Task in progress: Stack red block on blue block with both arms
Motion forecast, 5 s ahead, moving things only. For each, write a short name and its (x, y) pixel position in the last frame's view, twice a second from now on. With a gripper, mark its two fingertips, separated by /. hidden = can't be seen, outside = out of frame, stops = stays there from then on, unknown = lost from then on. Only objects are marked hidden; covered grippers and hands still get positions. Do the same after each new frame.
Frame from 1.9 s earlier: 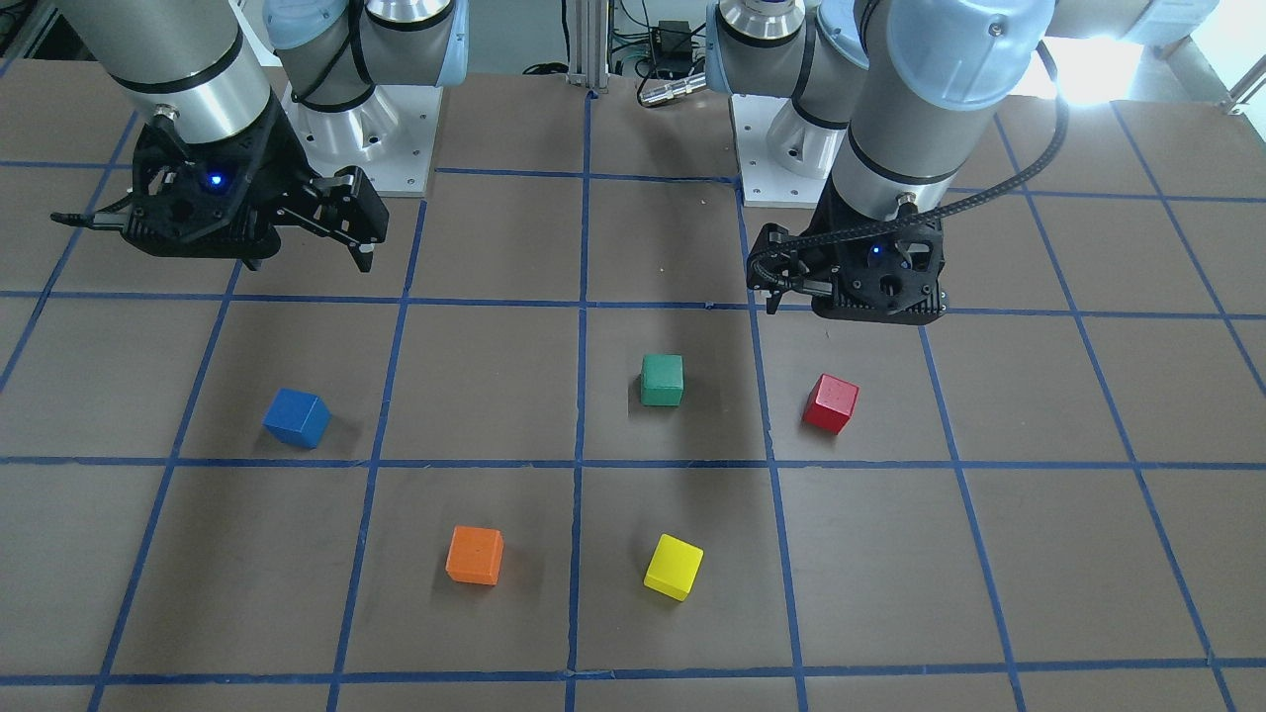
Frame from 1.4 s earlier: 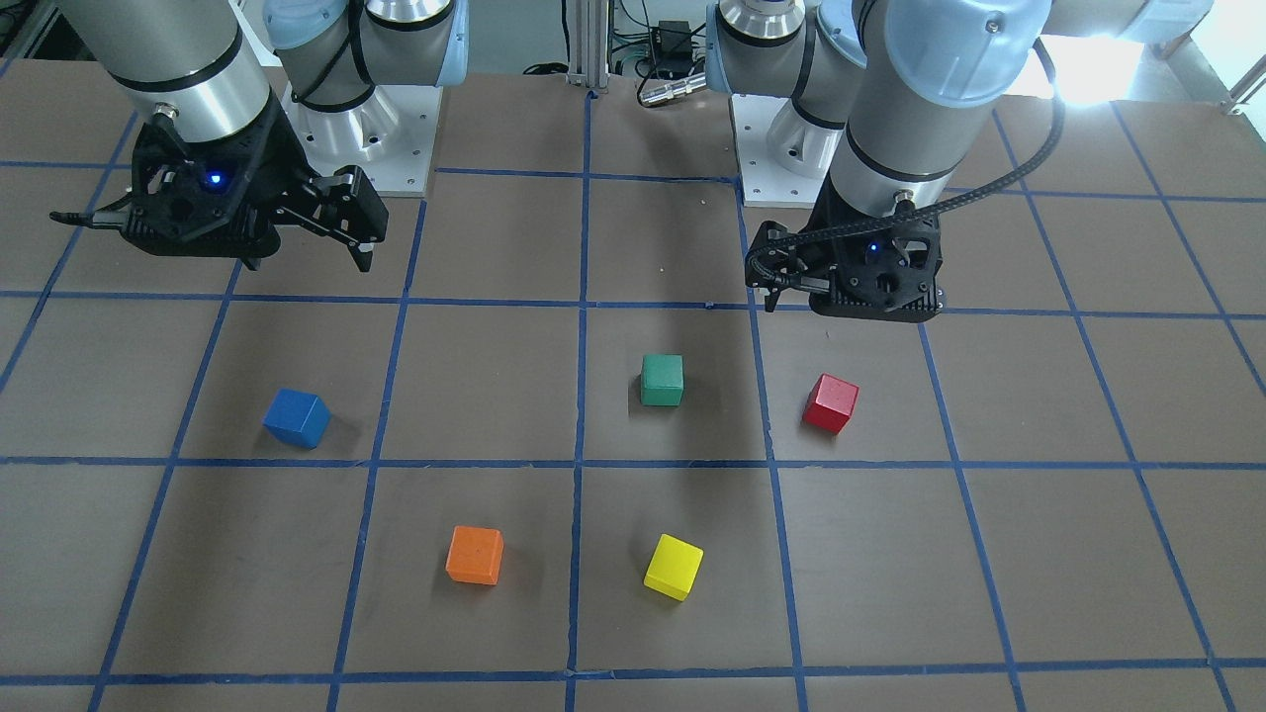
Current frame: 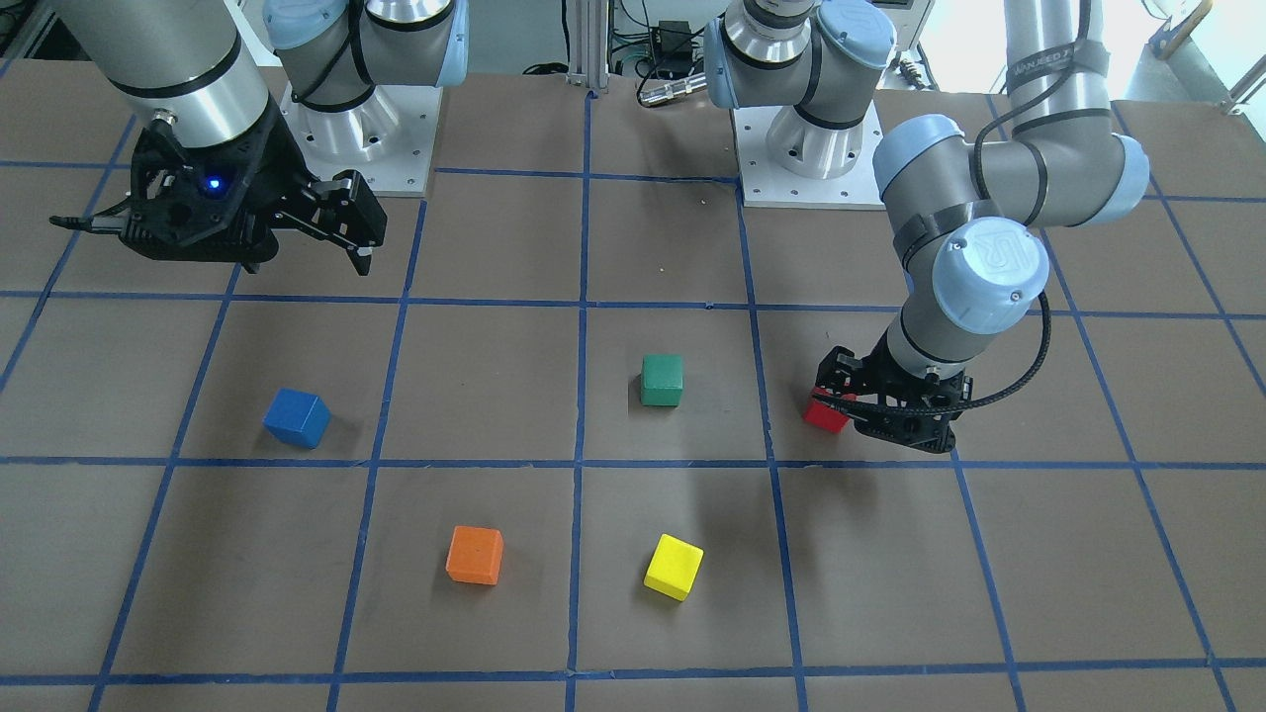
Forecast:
red block: (831, 403) (830, 406) (829, 409) (829, 411) (721, 407) (625, 405) (550, 409) (508, 411) stops
robot's left gripper: (908, 414)/(835, 396) (870, 410)/(803, 387) (859, 408)/(798, 383) (849, 415)/(809, 405) (757, 434)/(712, 427) (623, 413)/(577, 408) (548, 402)/(505, 399) (540, 408)/(497, 406) (604, 407)/(530, 409) (760, 400)/(680, 407) (881, 388)/(795, 388)
robot's right gripper: (363, 265)/(263, 264) (363, 267)/(263, 266) (364, 265)/(265, 264) (365, 266)/(265, 265) (363, 265)/(264, 264) (355, 267)/(255, 265) (354, 267)/(254, 265) (354, 267)/(254, 265) (362, 268)/(264, 266) (393, 285)/(303, 286) (441, 310)/(359, 314)

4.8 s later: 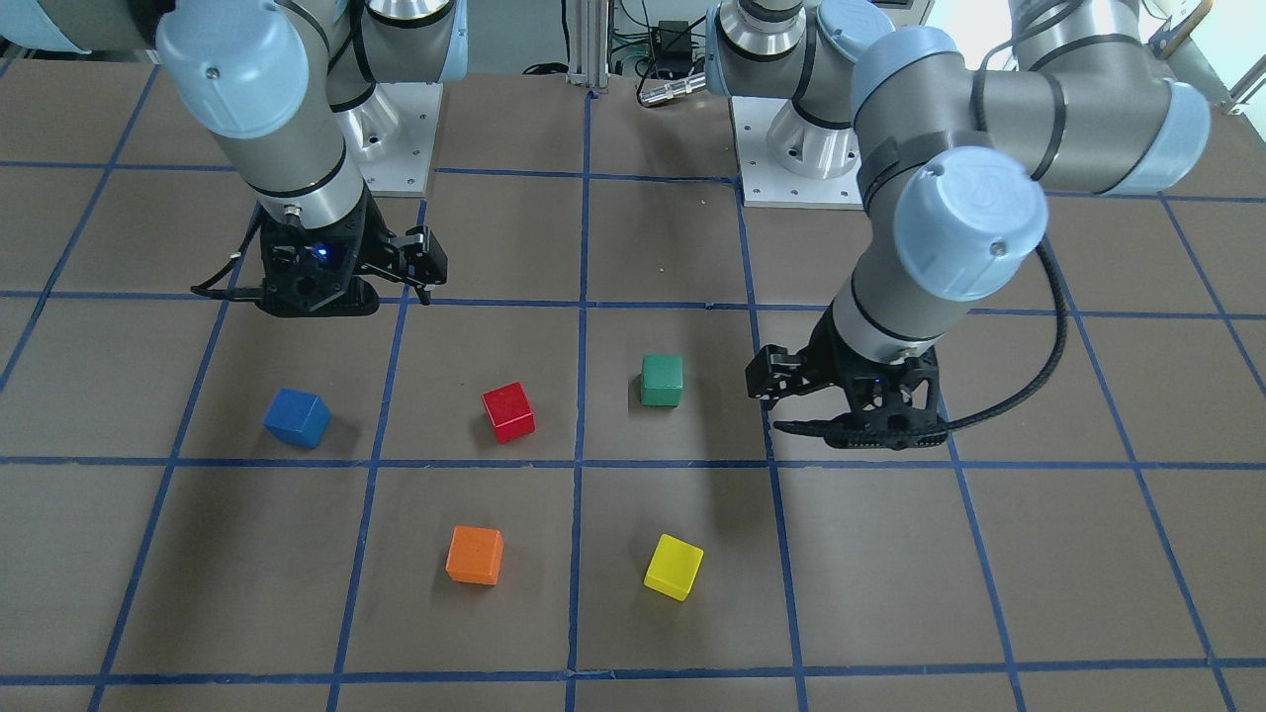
red block: (508, 411) (508, 411) (508, 411) (501, 410) (486, 408) (472, 406) (365, 389) (285, 380) (267, 386) (267, 397) (269, 401)
robot's left gripper: (848, 398)/(764, 401) (887, 372)/(799, 370) (882, 366)/(793, 364) (873, 368)/(785, 365) stops
robot's right gripper: (421, 294)/(335, 297) (458, 334)/(381, 339) (498, 359)/(425, 368) (526, 381)/(456, 392) (532, 398)/(468, 408) (506, 396)/(464, 402) (371, 377)/(325, 372) (298, 373)/(255, 364) (287, 386)/(245, 377) (288, 394)/(245, 385) (290, 399)/(248, 389)

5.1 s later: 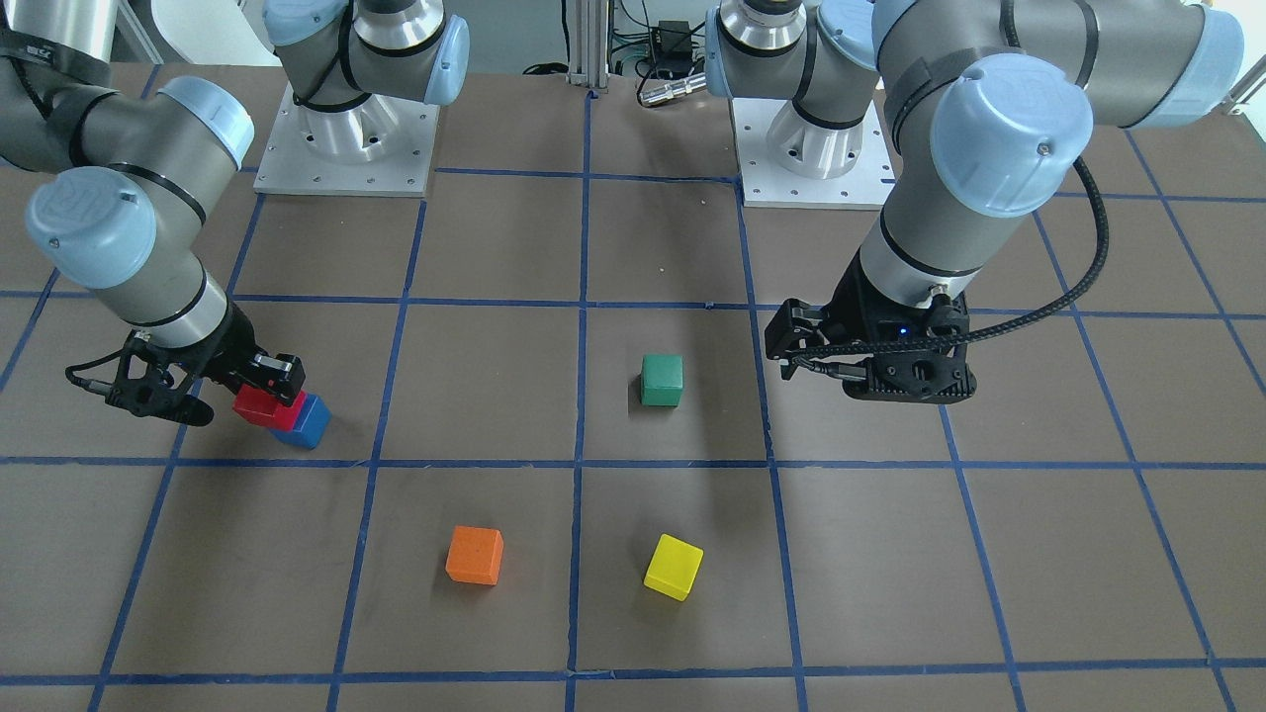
robot's left gripper: (877, 375)/(788, 372) (877, 375)/(788, 372) (877, 376)/(788, 372) (877, 375)/(789, 372) (878, 375)/(789, 372) (878, 375)/(789, 371) (879, 374)/(790, 371) (882, 370)/(791, 366) (879, 302)/(777, 293) (898, 243)/(800, 235) (922, 258)/(827, 249)
robot's right gripper: (290, 399)/(248, 390) (291, 399)/(249, 390) (293, 399)/(250, 390) (294, 399)/(252, 390) (294, 399)/(252, 391) (300, 399)/(245, 388) (285, 381)/(217, 369) (287, 319)/(195, 309) (329, 293)/(226, 291) (328, 299)/(226, 296) (334, 303)/(232, 301)

